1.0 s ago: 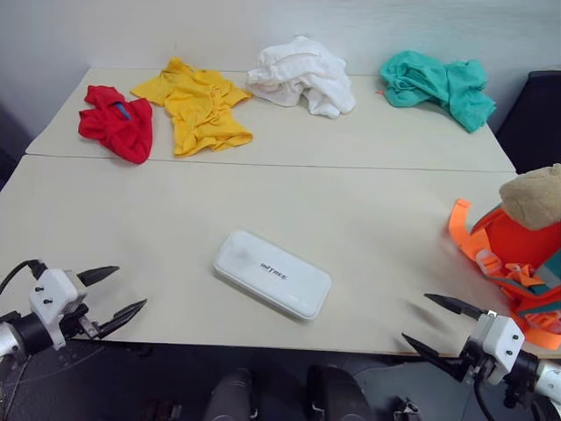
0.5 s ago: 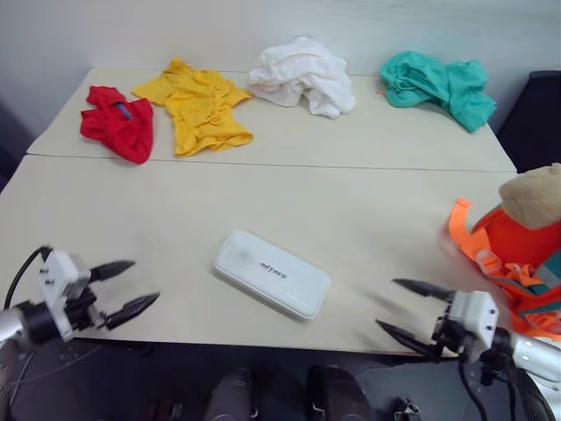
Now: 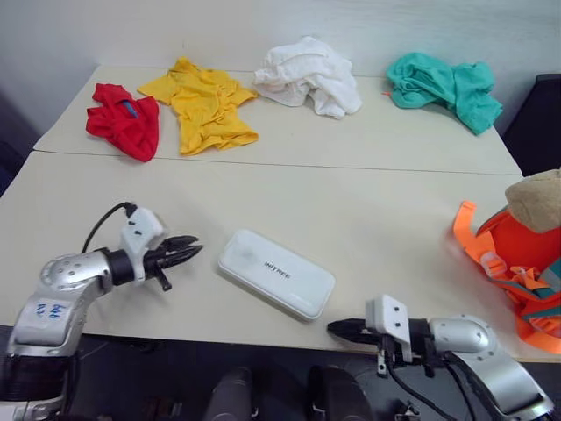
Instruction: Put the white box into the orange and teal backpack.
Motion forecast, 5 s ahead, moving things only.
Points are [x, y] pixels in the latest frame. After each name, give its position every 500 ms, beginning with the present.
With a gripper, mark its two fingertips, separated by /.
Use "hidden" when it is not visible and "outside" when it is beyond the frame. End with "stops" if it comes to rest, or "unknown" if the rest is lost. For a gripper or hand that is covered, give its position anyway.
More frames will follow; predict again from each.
white box: [273, 275] [277, 272] [284, 262] [284, 261] [279, 260] [276, 259] [252, 234] [250, 249] [219, 228] [180, 210] [164, 206]
orange and teal backpack: [528, 265] [528, 265] [528, 265] [528, 265] [528, 265] [528, 265] [528, 265] [528, 265] [523, 239] [472, 204] [363, 193]
beige plush zipper charm: [534, 196] [534, 196] [534, 196] [534, 196] [534, 196] [534, 196] [534, 196] [534, 196] [505, 176] [408, 168] [277, 192]
left gripper: [198, 239]/[203, 246] [218, 249]/[219, 257] [219, 262]/[224, 270] [228, 253]/[232, 251] [243, 256]/[250, 250] [254, 266]/[262, 261] [235, 247]/[242, 245] [229, 259]/[237, 265] [202, 240]/[211, 245] [172, 223]/[180, 226] [157, 219]/[165, 222]
right gripper: [329, 325]/[327, 329] [323, 310]/[322, 314] [340, 285]/[339, 288] [348, 271]/[347, 274] [336, 264]/[335, 268] [332, 264]/[331, 268] [450, 280]/[419, 303] [550, 307]/[536, 316] [492, 248]/[483, 254] [387, 215]/[381, 220] [320, 249]/[315, 253]

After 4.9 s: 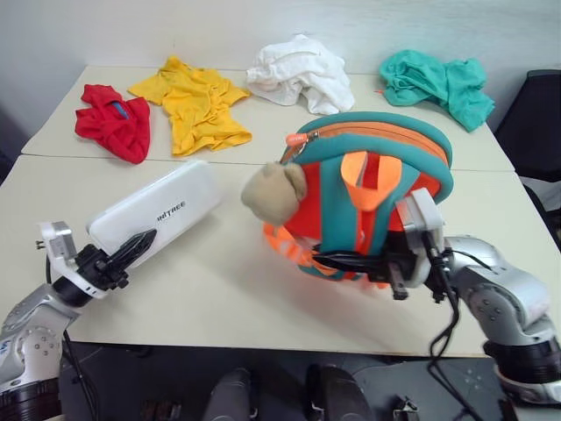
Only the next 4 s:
white box: [155, 215] [201, 169] [244, 179] hidden hidden hidden hidden hidden hidden
orange and teal backpack: [363, 195] [365, 185] [370, 182] [371, 180] [354, 185] [359, 181] [356, 180] [353, 182] [352, 184]
beige plush zipper charm: [273, 192] [290, 191] [297, 195] [297, 188] [276, 205] [283, 196] [279, 199] [259, 209] [247, 217]
left gripper: [149, 227]/[157, 230] [187, 185]/[199, 193] [226, 185]/[235, 200] [316, 166]/[322, 187] [293, 161]/[297, 203] [273, 170]/[280, 222] [269, 181]/[280, 222] [247, 200]/[261, 221] [235, 212]/[248, 229]
right gripper: [317, 253]/[312, 257] [332, 234]/[327, 239] [334, 228]/[330, 232] [333, 230]/[328, 233] [329, 231]/[325, 235] [328, 225]/[323, 228] [329, 222]/[324, 225] [331, 222]/[327, 225] [338, 227]/[334, 232]

